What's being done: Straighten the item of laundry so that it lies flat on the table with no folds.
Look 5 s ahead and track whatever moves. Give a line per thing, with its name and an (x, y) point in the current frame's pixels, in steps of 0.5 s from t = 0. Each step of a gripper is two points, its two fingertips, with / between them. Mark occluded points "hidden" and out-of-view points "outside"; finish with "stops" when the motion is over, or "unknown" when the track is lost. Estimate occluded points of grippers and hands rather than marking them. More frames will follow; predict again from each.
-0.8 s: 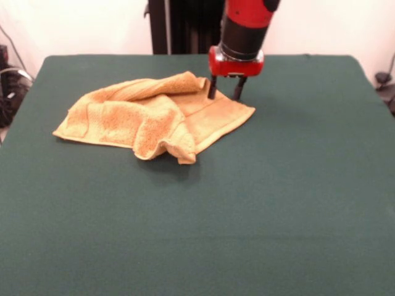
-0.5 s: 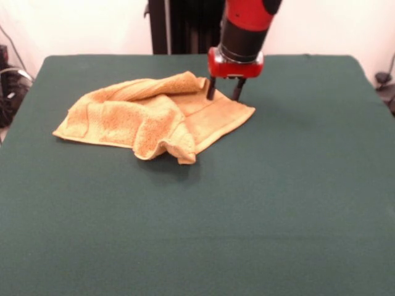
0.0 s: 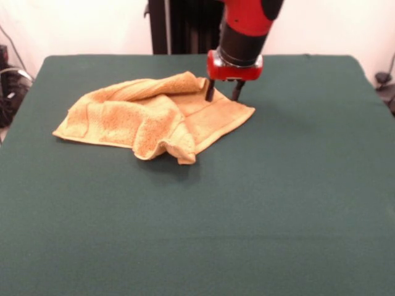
orange towel: (157, 115) (159, 113) (159, 113) (160, 112) (161, 112) (162, 112) (162, 112) (162, 112) (163, 111) (191, 115) (208, 118)
gripper: (230, 92)/(212, 92) (227, 93)/(216, 93) (222, 93)/(222, 93) (223, 92)/(223, 92) (226, 92)/(226, 92) (227, 90)/(227, 90) (227, 92)/(227, 92) (227, 93)/(227, 93) (227, 92)/(227, 92) (270, 94)/(270, 94) (286, 97)/(286, 97)

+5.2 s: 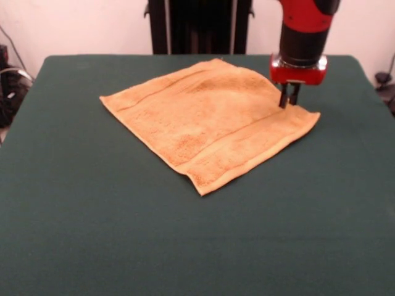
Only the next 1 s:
gripper: (288, 99)/(288, 99) (304, 102)/(287, 101) (301, 104)/(280, 102)

